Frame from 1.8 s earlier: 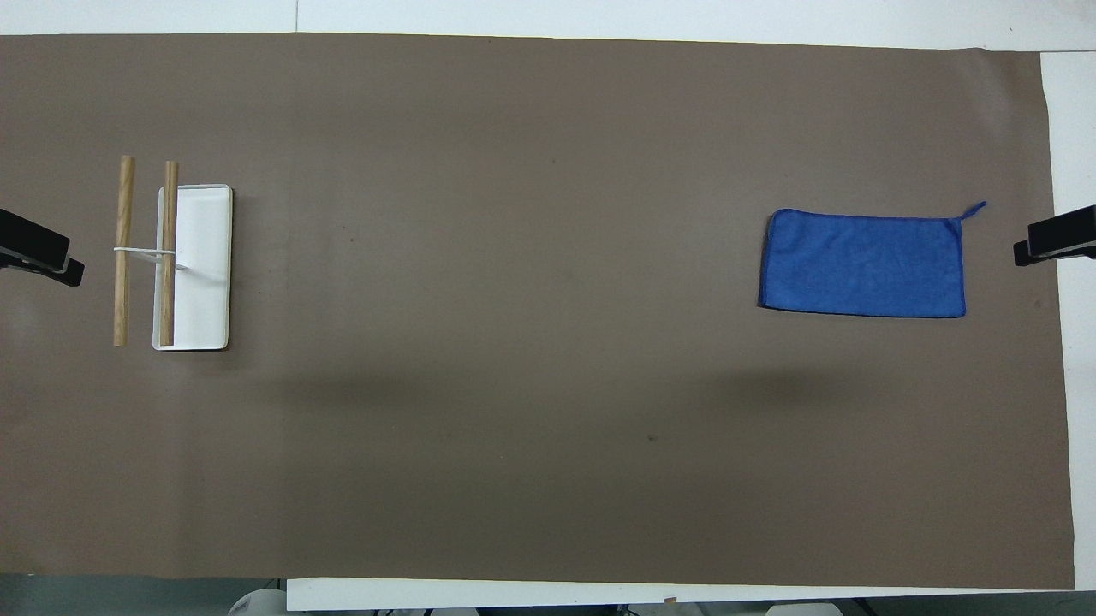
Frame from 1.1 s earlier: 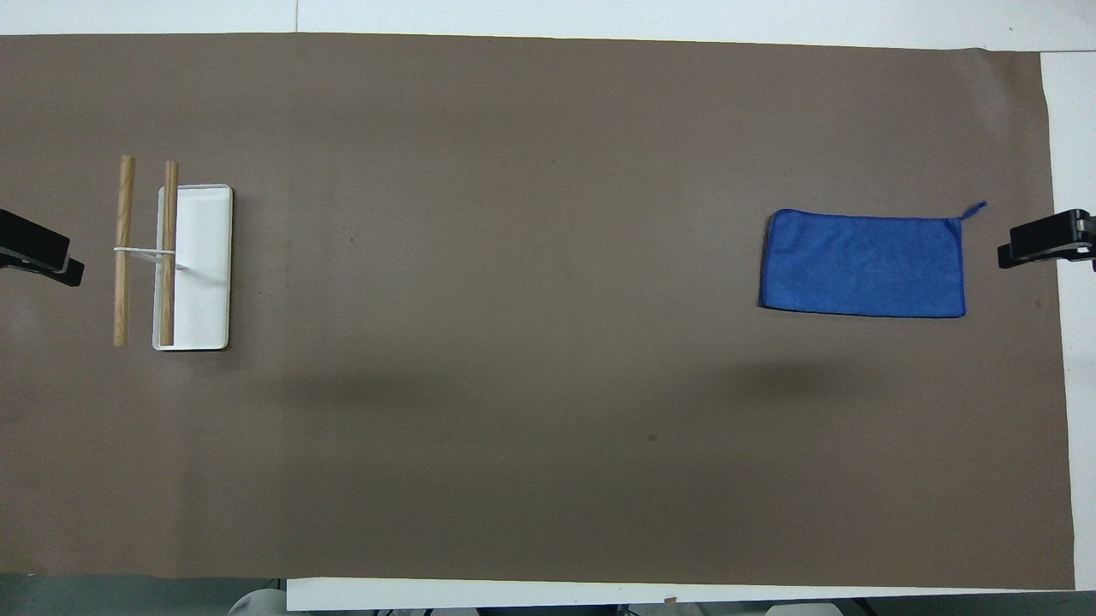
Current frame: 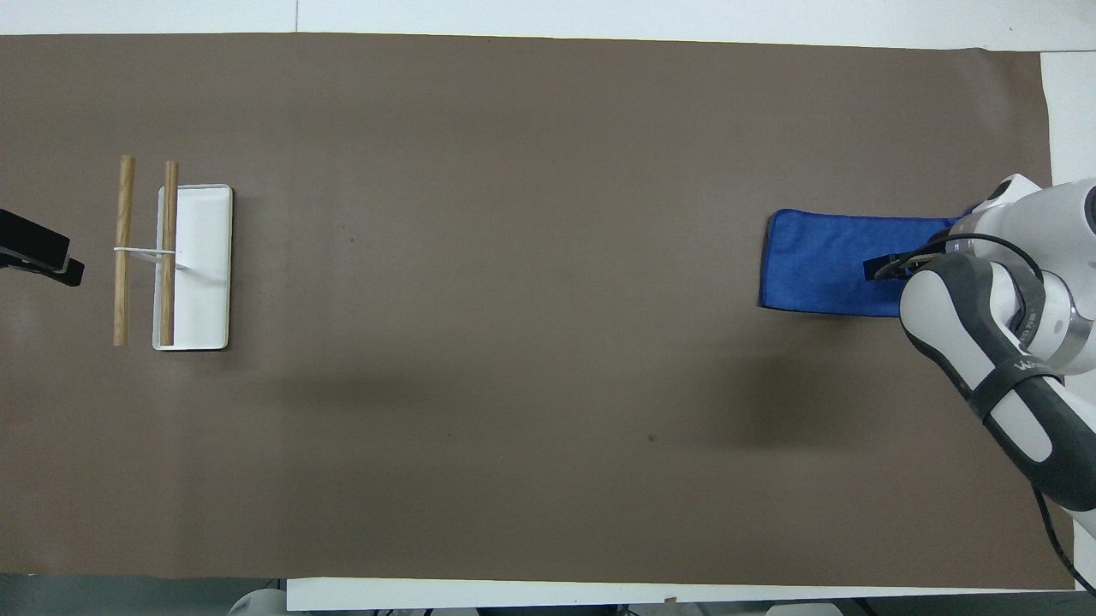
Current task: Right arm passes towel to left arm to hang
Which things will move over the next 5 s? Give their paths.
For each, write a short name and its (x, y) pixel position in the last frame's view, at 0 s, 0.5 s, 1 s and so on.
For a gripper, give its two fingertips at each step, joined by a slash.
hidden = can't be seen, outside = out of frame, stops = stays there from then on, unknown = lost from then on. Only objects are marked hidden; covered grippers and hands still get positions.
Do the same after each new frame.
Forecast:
blue towel: (863, 264) (863, 264) (864, 264) (859, 266) (827, 264) (709, 272) (531, 282) (383, 291) (283, 297) (255, 295) (252, 293)
robot's left gripper: (67, 275)/outside (67, 275)/outside (67, 275)/outside (67, 275)/outside (67, 275)/outside (67, 275)/outside (85, 265)/outside (177, 224)/(139, 296) (205, 226)/(190, 309) (217, 255)/(201, 338) (235, 259)/(221, 343)
robot's right gripper: (928, 268)/(867, 274) (920, 268)/(862, 274) (904, 268)/(872, 272) (884, 271)/(881, 271) (861, 265)/(858, 265) (733, 254)/(730, 252) (540, 261)/(537, 258) (378, 233)/(376, 229) (289, 262)/(287, 258) (277, 257)/(275, 252) (276, 257)/(274, 253)

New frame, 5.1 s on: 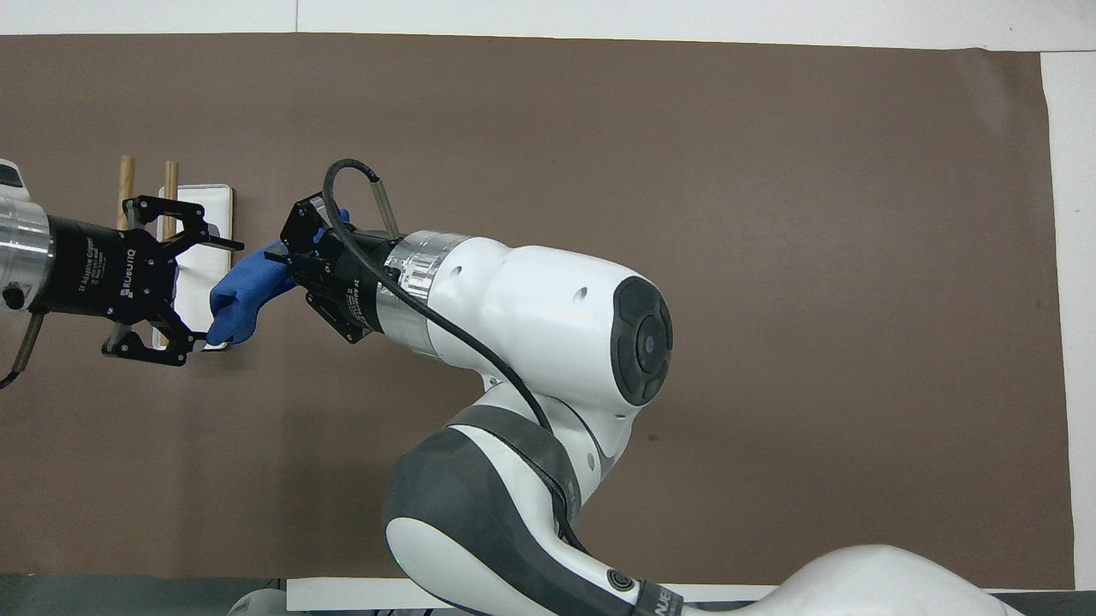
blue towel: (252, 293) (257, 293) (261, 297) (259, 298) (256, 295) (260, 278) (266, 264) (241, 262) (199, 257) (168, 247) (139, 237)
robot's left gripper: (231, 247)/(222, 330) (228, 239)/(229, 286) (248, 278)/(244, 316) (249, 303)/(249, 306) (244, 294)/(244, 296) (239, 280)/(239, 283) (205, 240)/(204, 242) (162, 229)/(161, 231) (126, 219)/(124, 220) (62, 203)/(60, 204) (7, 187)/(5, 188)
robot's right gripper: (276, 258)/(274, 253) (276, 258)/(274, 253) (276, 258)/(274, 254) (276, 258)/(274, 254) (275, 259)/(273, 254) (291, 290)/(263, 226) (337, 276)/(285, 202) (530, 257)/(465, 221) (767, 218)/(697, 213) (926, 214)/(853, 211) (988, 220)/(907, 215)

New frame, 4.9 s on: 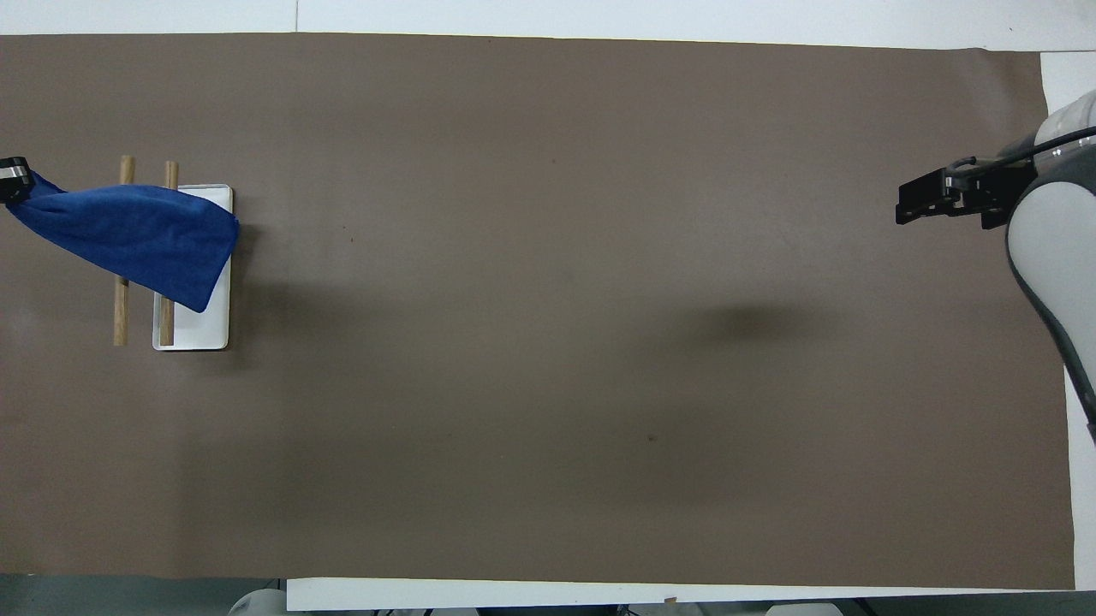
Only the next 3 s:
blue towel: (140, 238) (130, 231) (135, 231) (154, 231) (166, 231) stops
robot's left gripper: (15, 191)/(12, 191) outside (12, 198)/outside (6, 198)/outside (43, 237)/outside (81, 267)/outside (82, 281)/outside
robot's right gripper: (983, 220)/(903, 215) (992, 221)/(911, 214) (995, 219)/(913, 212) (997, 219)/(915, 212) (999, 221)/(917, 213) (1014, 226)/(932, 216) (1013, 226)/(931, 217)

